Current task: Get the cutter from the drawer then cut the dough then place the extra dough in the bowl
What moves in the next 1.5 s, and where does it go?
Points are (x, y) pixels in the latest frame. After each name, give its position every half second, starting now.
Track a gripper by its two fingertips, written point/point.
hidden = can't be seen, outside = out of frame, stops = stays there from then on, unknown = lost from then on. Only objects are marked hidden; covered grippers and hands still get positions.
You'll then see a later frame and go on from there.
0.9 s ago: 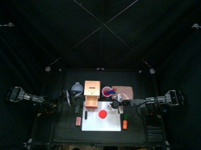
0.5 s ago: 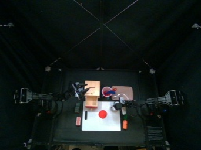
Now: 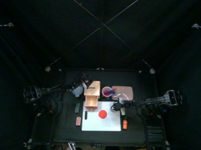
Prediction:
robot's right gripper: (113, 112)/(112, 106) (103, 114)/(102, 109) (94, 120)/(93, 115) (90, 115)/(90, 114)

